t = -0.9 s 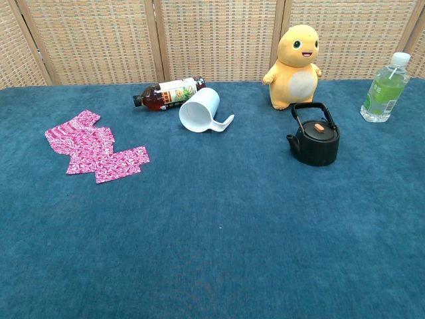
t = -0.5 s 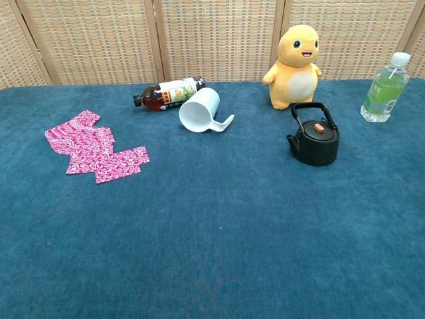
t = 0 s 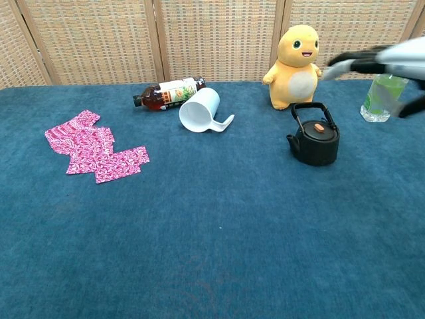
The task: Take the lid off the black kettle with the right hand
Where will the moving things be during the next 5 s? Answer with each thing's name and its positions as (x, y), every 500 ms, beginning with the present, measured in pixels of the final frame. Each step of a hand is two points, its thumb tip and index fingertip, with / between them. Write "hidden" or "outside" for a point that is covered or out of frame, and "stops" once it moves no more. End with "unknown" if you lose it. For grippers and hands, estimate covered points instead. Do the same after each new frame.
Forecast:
black kettle: (315, 138) (315, 138) (323, 138) (345, 141) (351, 142) stops
black kettle lid with orange knob: (319, 130) (319, 130) (327, 131) (349, 134) (354, 134) stops
five-fingered robot hand: (377, 90)/(323, 78) (306, 104)/(276, 105) (328, 115)/(302, 116) (366, 115)/(341, 118) (376, 127)/(341, 97) (364, 121)/(345, 102) (356, 128)/(345, 115) (353, 133)/(342, 122) (352, 133)/(343, 126) (353, 133)/(345, 129) (355, 135)/(347, 129)

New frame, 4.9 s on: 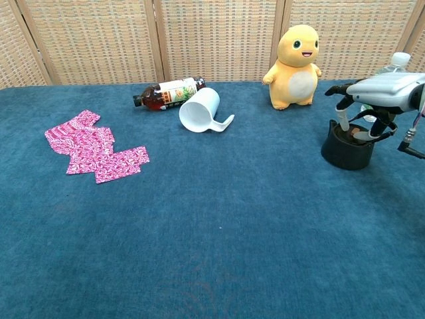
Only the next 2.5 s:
black kettle lid with orange knob: (354, 134) (354, 133) (348, 126) (337, 142) (336, 179) (338, 195)
five-fingered robot hand: (355, 136)/(346, 130) (355, 134)/(348, 129) (349, 126)/(343, 121) (340, 142)/(332, 137) (345, 172)/(310, 146) (391, 151)/(340, 111)

